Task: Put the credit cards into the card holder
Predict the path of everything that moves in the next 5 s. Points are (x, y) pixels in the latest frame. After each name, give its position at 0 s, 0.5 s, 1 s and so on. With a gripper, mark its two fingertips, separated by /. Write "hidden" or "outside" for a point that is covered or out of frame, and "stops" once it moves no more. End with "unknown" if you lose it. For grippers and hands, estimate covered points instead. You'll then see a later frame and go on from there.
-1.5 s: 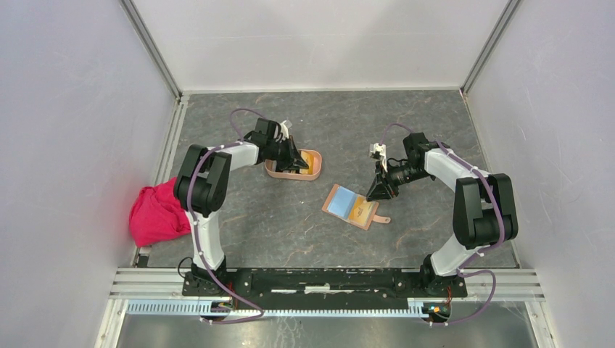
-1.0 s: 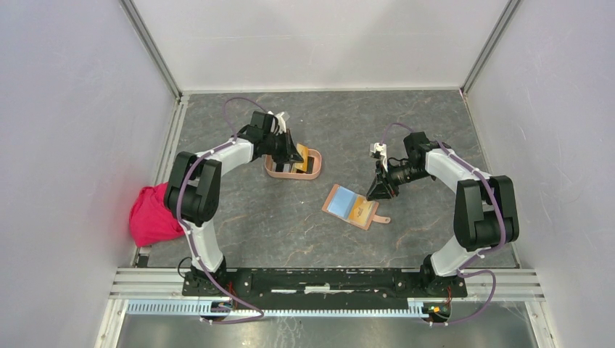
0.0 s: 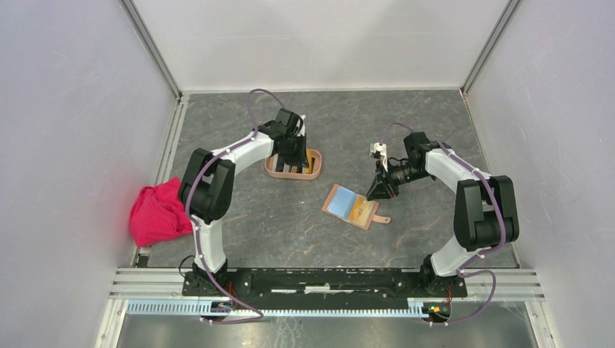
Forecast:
robot's left gripper: (308, 167)/(308, 167) (308, 166)/(308, 166) (306, 165)/(313, 165) (308, 167)/(315, 166) (314, 161)/(320, 159) stops

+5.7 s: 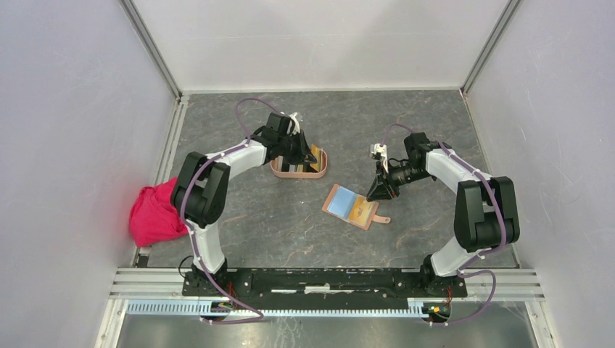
orange credit card: (315, 158) (308, 159) (321, 167) (340, 164) (342, 153) (334, 144) (337, 148) (343, 150) (350, 159) (356, 190) (360, 213)
robot's left gripper: (316, 162)/(316, 162) (304, 155)/(304, 155) (305, 162)/(305, 162) (338, 170)/(338, 170) (334, 157)/(334, 157) (323, 149)/(323, 149) (328, 152)/(328, 152) (333, 153)/(333, 153) (333, 157)/(337, 159) (315, 185)/(330, 185) (322, 203)/(334, 204)
robot's right gripper: (367, 198)/(367, 196) (367, 198)/(367, 195) (363, 198)/(363, 192) (357, 199)/(353, 187) (365, 174)/(360, 159) (360, 162)/(366, 145) (353, 156)/(352, 144) (349, 157)/(348, 150) (350, 154)/(350, 154) (359, 191)/(359, 191) (361, 215)/(361, 215)

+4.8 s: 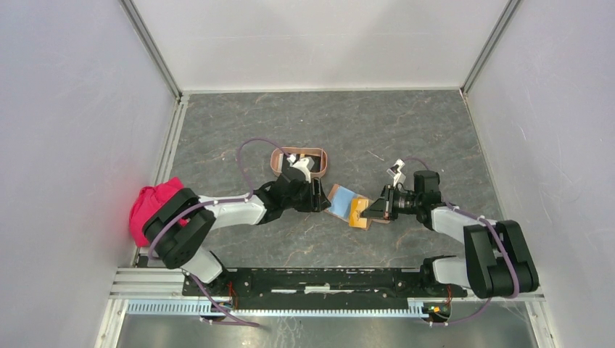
orange credit card: (359, 212) (360, 213) (363, 209) (369, 204) (368, 202) (367, 201) (365, 205) (362, 209) (360, 208) (358, 207) hidden
robot's left gripper: (317, 204)/(330, 204) (325, 201)/(336, 202) (333, 206)/(336, 206) (333, 211)/(335, 211) (336, 203)/(342, 203) (342, 206)/(344, 206) (342, 206)/(342, 206) (342, 206)/(343, 206) (339, 208)/(341, 209) (339, 207)/(346, 208) (345, 207)/(367, 216)
robot's right gripper: (361, 214)/(361, 214) (362, 216)/(362, 216) (365, 210)/(365, 210) (371, 205)/(371, 205) (372, 202)/(372, 202) (370, 203)/(370, 203) (368, 207)/(368, 207) (363, 210)/(363, 210) (362, 209)/(362, 209) stops

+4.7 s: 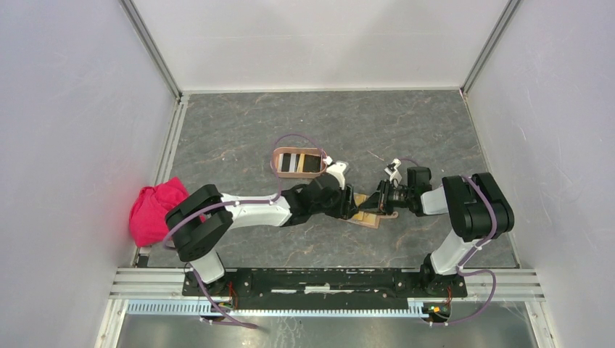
orange credit card: (357, 207) hidden hidden hidden hidden hidden hidden (342, 204) (343, 204) (346, 202) (350, 202)
robot's left gripper: (346, 207)/(357, 210) (338, 207)/(361, 216) (338, 205)/(361, 215) (338, 203)/(358, 211) (337, 203)/(353, 208) (329, 204)/(352, 210) (313, 202)/(335, 203) (319, 205)/(333, 202) (325, 206)/(338, 203) (331, 209)/(340, 205) (347, 210)/(352, 205)
robot's right gripper: (358, 208)/(358, 208) (358, 208)/(359, 208) (358, 208)/(359, 209) (357, 207)/(359, 208) (361, 202)/(364, 204) (361, 199)/(361, 199) (354, 198)/(354, 198) (369, 191)/(370, 190) (372, 210)/(372, 210) stops

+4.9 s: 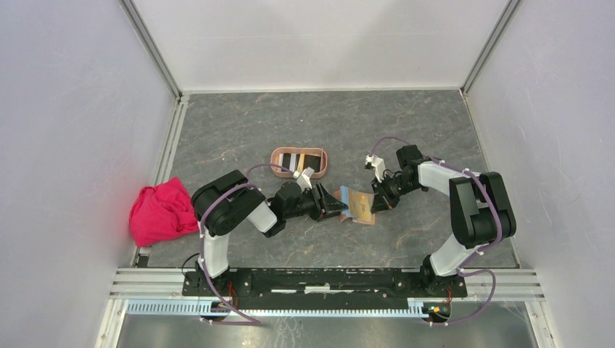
tan leather card holder: (355, 206) (362, 205) (369, 205) (372, 205) (373, 204) (374, 204) (374, 204) (374, 204) (374, 204) (373, 201) (371, 198)
robot's left gripper: (342, 212)/(348, 207) (356, 206)/(361, 202) (358, 206)/(364, 202) (366, 200)/(373, 196) (370, 204)/(376, 201) (368, 206)/(372, 205) (368, 205)/(371, 205) stops
robot's right gripper: (373, 211)/(373, 211) (375, 210)/(375, 210) (379, 208)/(381, 206) (391, 196)/(395, 191) (398, 200)/(402, 197) (395, 199)/(398, 198) (396, 198)/(397, 198) (395, 200)/(396, 199) (395, 198)/(395, 198) (393, 190)/(393, 190) (379, 191)/(379, 191)

